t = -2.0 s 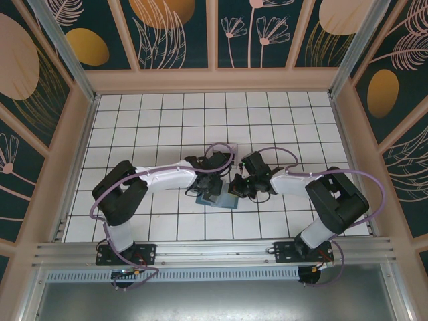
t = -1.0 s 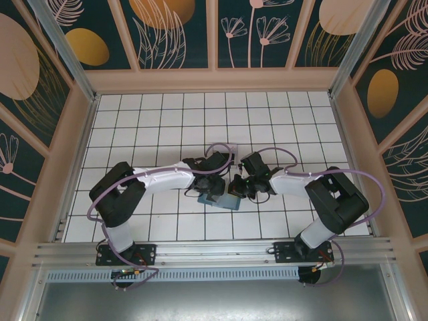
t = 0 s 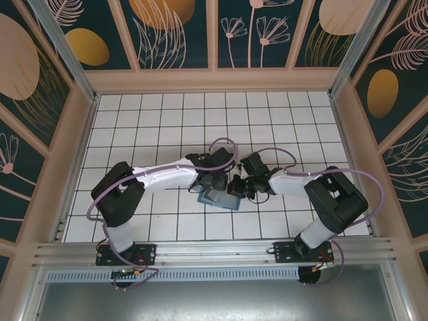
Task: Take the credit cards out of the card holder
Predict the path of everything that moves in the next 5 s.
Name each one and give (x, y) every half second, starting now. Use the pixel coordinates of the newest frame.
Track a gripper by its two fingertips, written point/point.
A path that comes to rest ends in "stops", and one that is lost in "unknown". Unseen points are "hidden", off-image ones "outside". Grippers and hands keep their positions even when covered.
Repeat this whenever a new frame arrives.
robot's left gripper: (209, 181)/(221, 183) (211, 183)/(223, 186) (212, 186)/(224, 189) (216, 193)/(228, 193) (223, 191)/(233, 191) (225, 197)/(231, 197) (225, 199)/(229, 199) (226, 199)/(229, 198) (222, 189)/(225, 189) (205, 182)/(209, 181) (200, 188)/(203, 188)
robot's right gripper: (228, 193)/(228, 193) (228, 193)/(228, 193) (228, 193)/(228, 193) (228, 193)/(229, 193) (236, 187)/(237, 187) (239, 184)/(240, 184) (234, 183)/(234, 184) (226, 186)/(226, 187) (227, 190)/(227, 190) (222, 191)/(223, 191) (217, 192)/(220, 194)

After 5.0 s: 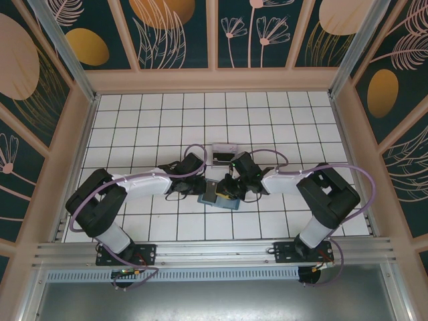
black credit card: (210, 192) (210, 192) (210, 192) (210, 192) (211, 192) (211, 192) (211, 192) (211, 192) (213, 192) (217, 193) (220, 194)

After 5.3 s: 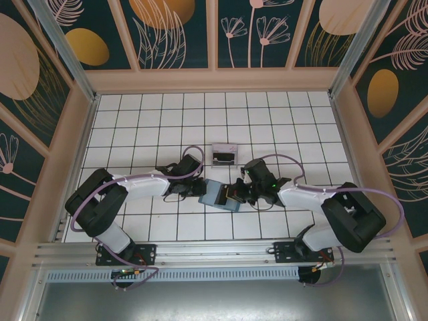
black credit card: (222, 195) (233, 191) (229, 168) (225, 145) (225, 148) (225, 152) (225, 155) stops
robot's left gripper: (201, 191)/(204, 191) (198, 194)/(201, 193) (195, 189)/(199, 189) (192, 187)/(197, 187) (189, 189)/(193, 188) (186, 189)/(191, 188) (182, 185)/(188, 184) (148, 163)/(172, 159) (110, 159)/(132, 149) (103, 158)/(125, 147) (111, 149)/(134, 143)
robot's right gripper: (228, 195)/(228, 195) (237, 192)/(237, 192) (234, 164)/(234, 164) (231, 148)/(231, 148) (232, 152)/(232, 152) (227, 158)/(227, 157) (224, 147)/(225, 136) (249, 145)/(267, 130) (284, 144)/(308, 146) (290, 143)/(313, 147) (291, 144)/(313, 148)

